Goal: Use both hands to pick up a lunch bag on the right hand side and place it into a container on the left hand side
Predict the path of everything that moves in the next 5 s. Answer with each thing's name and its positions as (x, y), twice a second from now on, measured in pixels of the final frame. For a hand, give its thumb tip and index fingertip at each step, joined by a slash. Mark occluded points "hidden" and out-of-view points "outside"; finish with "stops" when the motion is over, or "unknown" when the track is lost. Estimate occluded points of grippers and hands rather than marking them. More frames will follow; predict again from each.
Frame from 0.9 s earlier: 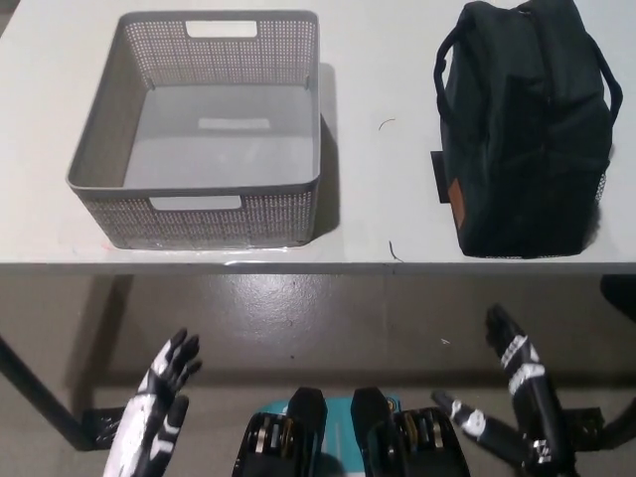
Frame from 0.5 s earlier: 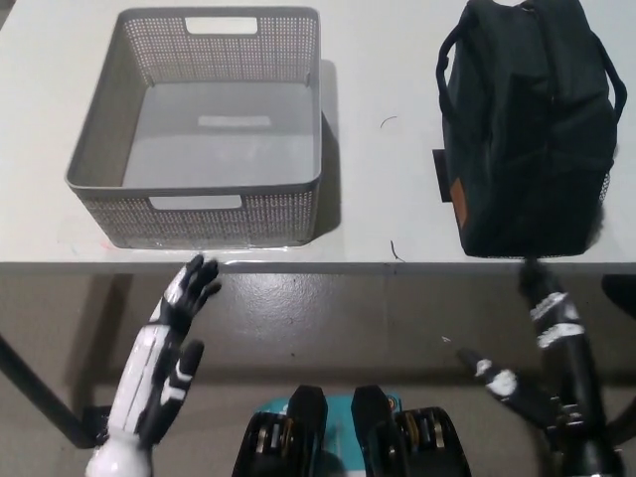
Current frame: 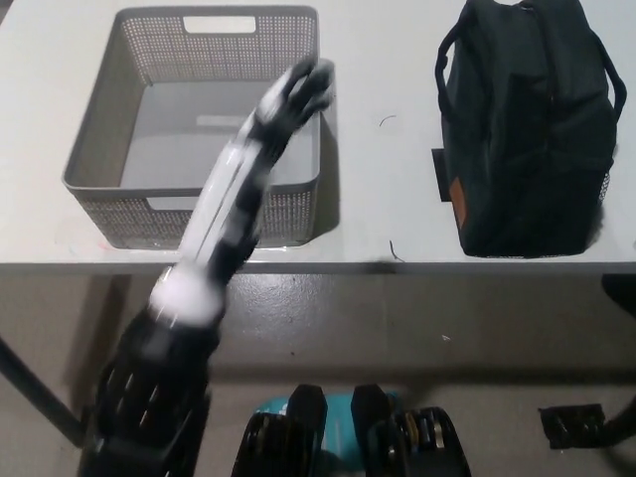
black fabric lunch bag: (528, 129) (528, 129) (528, 129) (528, 129) (524, 124) (506, 122) (502, 118) (512, 95) (504, 39) (413, 4) (260, 11)
left hand: (258, 177)/(307, 60) outside outside (387, 0)/(433, 0) (418, 45)/(431, 75) (430, 92)/(436, 119) (439, 105)/(445, 128) (458, 80)/(462, 102) (463, 8)/(471, 30) outside outside
right hand: outside outside outside outside (602, 72)/(600, 87) (581, 83)/(579, 94) (579, 75)/(585, 74) (598, 46)/(611, 39) (612, 0)/(624, 0) outside outside

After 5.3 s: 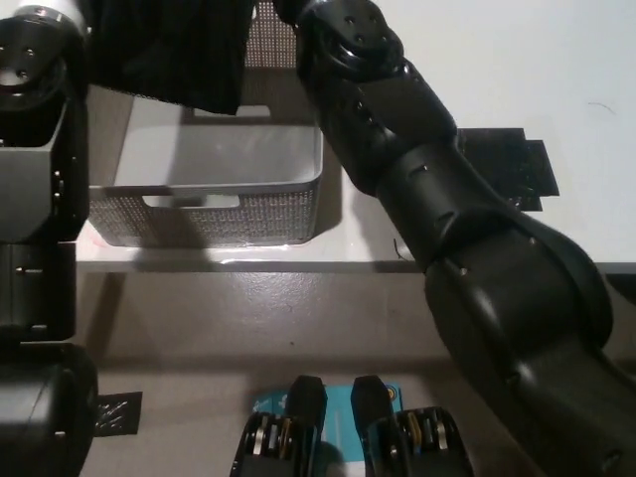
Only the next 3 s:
black fabric lunch bag: (169, 16) (169, 37) (177, 88) (161, 92) stops
right hand: outside outside outside outside outside (482, 200)/(597, 71) (510, 356)/(612, 178)

